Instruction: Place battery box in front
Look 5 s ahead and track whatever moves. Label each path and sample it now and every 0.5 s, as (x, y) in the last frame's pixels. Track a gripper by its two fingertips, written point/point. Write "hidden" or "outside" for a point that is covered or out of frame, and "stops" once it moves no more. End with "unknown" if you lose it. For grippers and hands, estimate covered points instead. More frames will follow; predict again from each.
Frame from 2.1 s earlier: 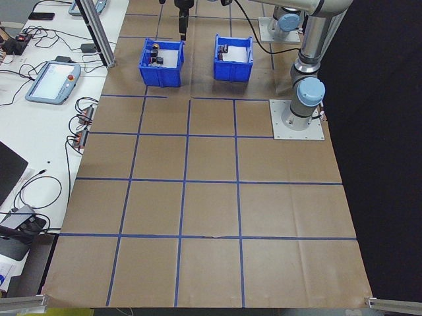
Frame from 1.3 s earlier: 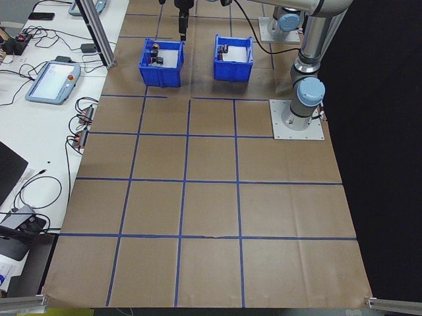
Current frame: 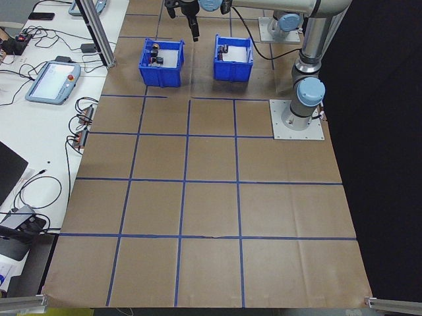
blue bin with red and yellow buttons: (162, 63) (162, 63) (162, 63) (162, 63) (162, 63) (162, 63) (162, 63) (162, 63) (162, 63) (156, 54) (150, 42)
left gripper: outside outside outside (159, 8)/(177, 11) (161, 25)/(179, 27) (162, 42)/(182, 42) (166, 48)/(182, 47) (171, 52)/(182, 51) (175, 56)/(183, 56) (171, 47)/(177, 46) (166, 34)/(171, 34)
right gripper: (196, 41)/(194, 36) (205, 39)/(203, 33) (222, 37)/(212, 31) (239, 37)/(222, 31) (246, 43)/(229, 38) (253, 49)/(235, 46) (253, 52)/(238, 49) (252, 54)/(240, 52) (251, 56)/(242, 54) (252, 55)/(246, 54) (252, 54)/(248, 54)

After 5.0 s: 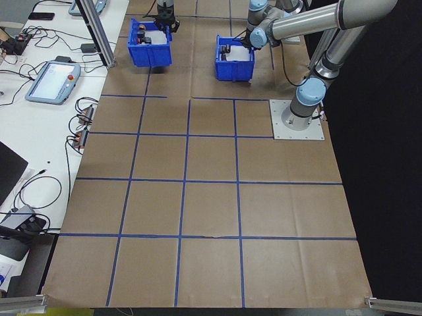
blue bin with red and yellow buttons: (150, 43) (150, 28) (150, 12) (157, 3) (171, 3) (185, 2) (196, 5) (202, 12) (207, 20) (211, 28) (216, 35)
blue bin with dark component: (235, 59) (217, 61) (200, 63) (186, 63) (178, 60) (170, 57) (164, 55) stops
left gripper: (166, 34)/(171, 34) outside outside outside outside outside outside outside (220, 10)/(224, 10) (225, 17)/(229, 17) (230, 24)/(234, 24)
right gripper: (254, 54)/(249, 53) (237, 57)/(232, 56) (220, 60)/(215, 59) (206, 61)/(202, 60) (197, 59)/(192, 57) (187, 57)/(183, 55) (183, 54)/(177, 52) (189, 51)/(177, 48) (195, 48)/(178, 43) (195, 48)/(184, 43) (196, 47)/(190, 42)

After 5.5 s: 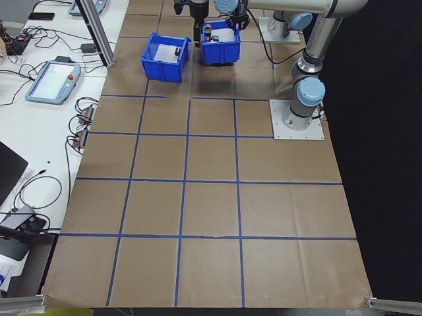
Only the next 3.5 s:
blue bin with red and yellow buttons: (220, 43) (220, 47) (220, 50) (221, 52) stops
left gripper: (235, 31)/(239, 31) (235, 36)/(239, 36) (235, 40)/(239, 40) (230, 37)/(237, 38) (223, 30)/(235, 33) (217, 24)/(232, 28) outside outside

